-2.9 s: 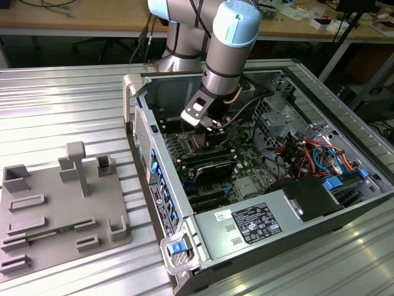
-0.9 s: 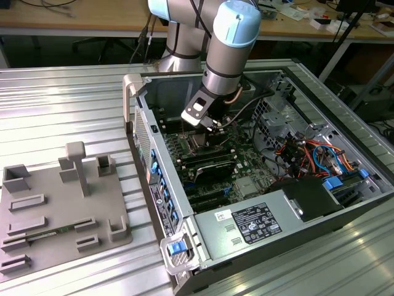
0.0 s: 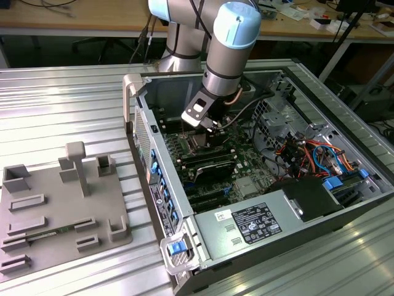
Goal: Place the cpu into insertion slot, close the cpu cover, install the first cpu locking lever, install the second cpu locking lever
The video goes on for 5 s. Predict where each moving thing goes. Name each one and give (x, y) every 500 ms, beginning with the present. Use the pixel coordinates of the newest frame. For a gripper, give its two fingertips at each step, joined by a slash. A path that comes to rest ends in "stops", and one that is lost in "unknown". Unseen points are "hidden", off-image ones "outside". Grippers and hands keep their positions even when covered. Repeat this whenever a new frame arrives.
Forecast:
gripper: (209, 146)/(201, 132) (209, 146)/(201, 132) (209, 146)/(201, 132) (209, 145)/(202, 131) (210, 144)/(202, 130) (210, 145)/(202, 128) (211, 145)/(201, 127) (210, 145)/(201, 127) (211, 144)/(201, 126) (210, 142)/(202, 126) (209, 138)/(204, 129)

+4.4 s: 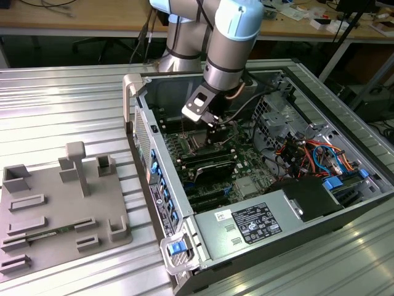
gripper: (211, 143)/(201, 126) (209, 139)/(203, 128) (208, 135)/(206, 131) (207, 133)/(207, 132) (207, 133)/(207, 132) (207, 133)/(207, 132) (207, 133)/(207, 132) (209, 132)/(209, 132) (209, 131)/(209, 131) (213, 129)/(213, 129) (215, 127)/(215, 127)

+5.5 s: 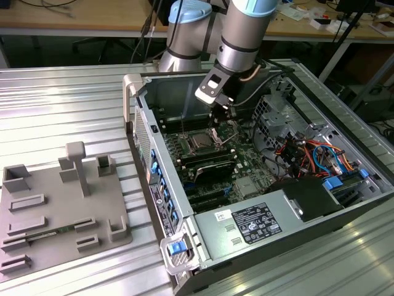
gripper: (216, 123)/(215, 123) (222, 121)/(222, 121) (227, 120)/(227, 120) (230, 117)/(230, 117) (236, 115)/(236, 115) (243, 115)/(243, 115) (243, 118)/(243, 118) (239, 121)/(239, 121) stops

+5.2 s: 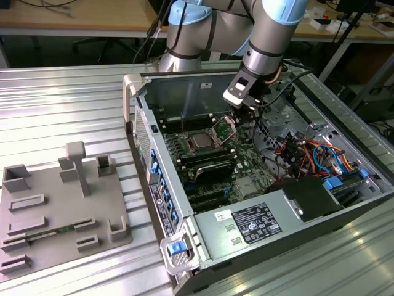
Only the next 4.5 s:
gripper: (236, 122)/(236, 122) (234, 122)/(234, 122) (233, 123)/(233, 123) (231, 123)/(231, 123) (230, 123)/(230, 123) (229, 124)/(228, 123) (227, 124)/(227, 124) (226, 124)/(226, 124) (224, 124)/(224, 124) (222, 125)/(222, 125)

